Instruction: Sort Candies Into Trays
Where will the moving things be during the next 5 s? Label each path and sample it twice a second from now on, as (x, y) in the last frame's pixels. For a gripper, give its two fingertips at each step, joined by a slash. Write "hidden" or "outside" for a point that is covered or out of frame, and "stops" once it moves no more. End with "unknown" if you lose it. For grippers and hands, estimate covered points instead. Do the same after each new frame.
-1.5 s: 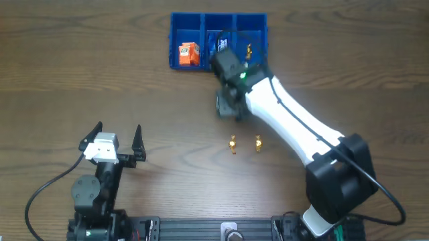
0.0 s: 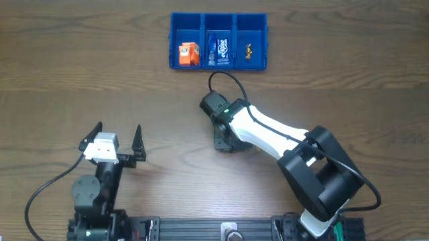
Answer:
gold wrapped candy: (258, 143) (258, 143) (258, 143) (258, 143) (258, 143) hidden hidden hidden hidden hidden (250, 35)
robot's right gripper: (229, 146)/(234, 146) (229, 110)/(234, 110) (244, 39)/(249, 40) (242, 45)/(258, 45) (248, 105)/(267, 104) (250, 142)/(267, 142) (255, 140)/(259, 140) (256, 72)/(260, 73) (253, 40)/(258, 40) (242, 41)/(271, 40) (307, 49)/(352, 53)

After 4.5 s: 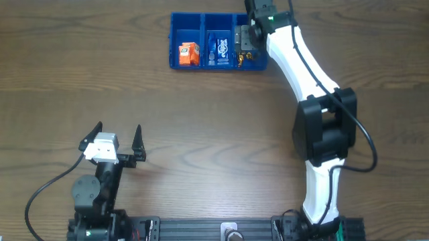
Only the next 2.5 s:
robot's right gripper: (242, 41)/(271, 40) (307, 49)/(352, 53) (306, 109)/(343, 113) (298, 121)/(335, 122) (295, 123)/(332, 120) (294, 123)/(332, 120)

